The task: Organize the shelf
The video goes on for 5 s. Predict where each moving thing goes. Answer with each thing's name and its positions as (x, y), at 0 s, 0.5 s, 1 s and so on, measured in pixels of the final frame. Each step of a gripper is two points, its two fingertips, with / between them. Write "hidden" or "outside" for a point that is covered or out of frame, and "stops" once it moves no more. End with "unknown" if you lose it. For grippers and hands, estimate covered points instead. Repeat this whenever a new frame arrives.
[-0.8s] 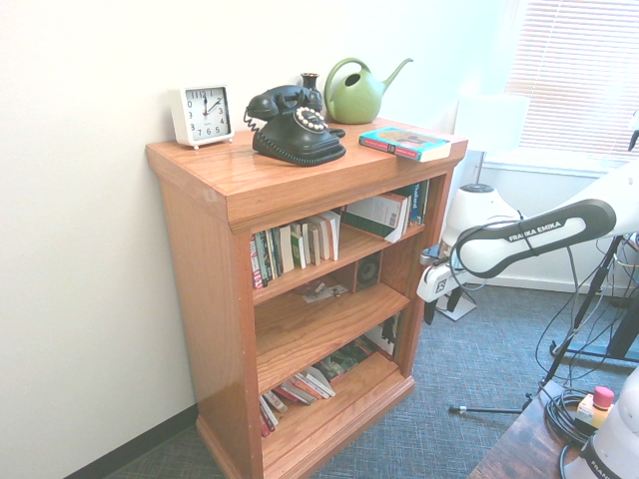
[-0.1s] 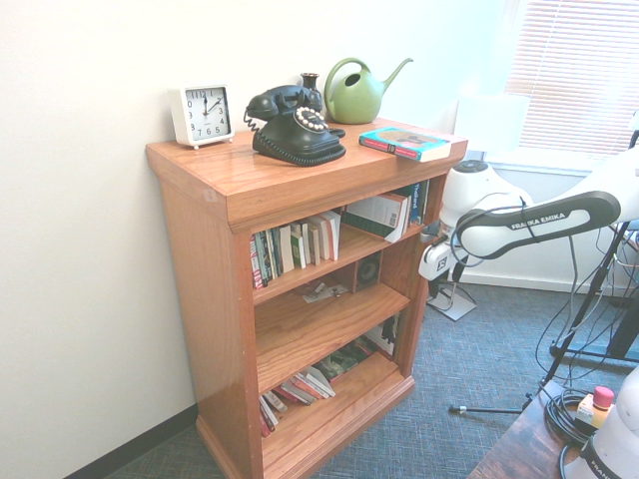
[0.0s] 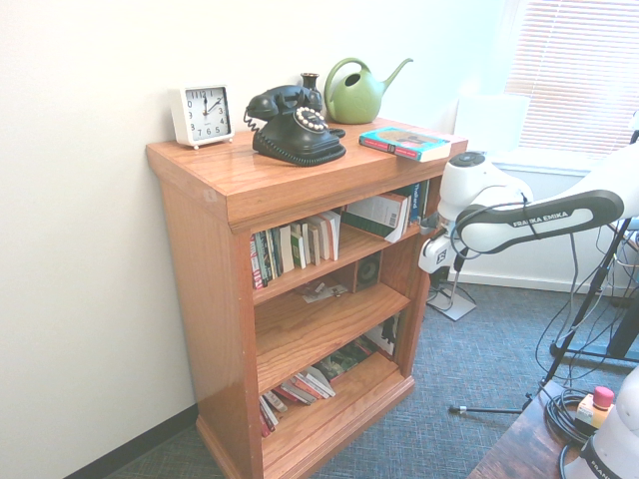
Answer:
robot gripper: (435, 288)/(457, 272) (456, 242)/(473, 225) (467, 202)/(482, 177) (470, 181)/(485, 152) (457, 177)/(471, 143) (451, 174)/(464, 139) (445, 172)/(457, 137) (442, 166)/(453, 131) (440, 162)/(452, 129) (437, 159)/(446, 137) (436, 156)/(442, 142)

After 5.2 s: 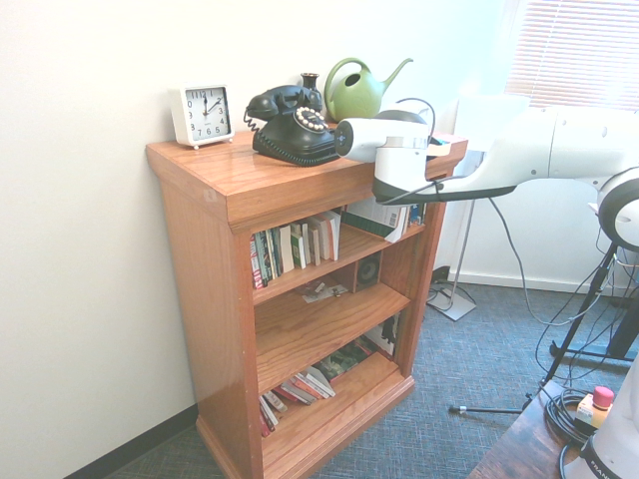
teal and red book: (404, 144) (419, 133) (441, 129) (454, 151) (448, 186) (427, 218) (404, 229) (383, 233) (369, 240) (361, 242) (359, 237)
robot gripper: (436, 156)/(441, 143) (442, 144)/(448, 134) (439, 118)/(446, 111) (458, 138)/(464, 131) (463, 180)/(469, 173) (446, 218)/(452, 211) (420, 231)/(426, 225) (399, 235)/(405, 229) (381, 240)/(388, 234) (371, 235)/(378, 230) (370, 226)/(377, 220)

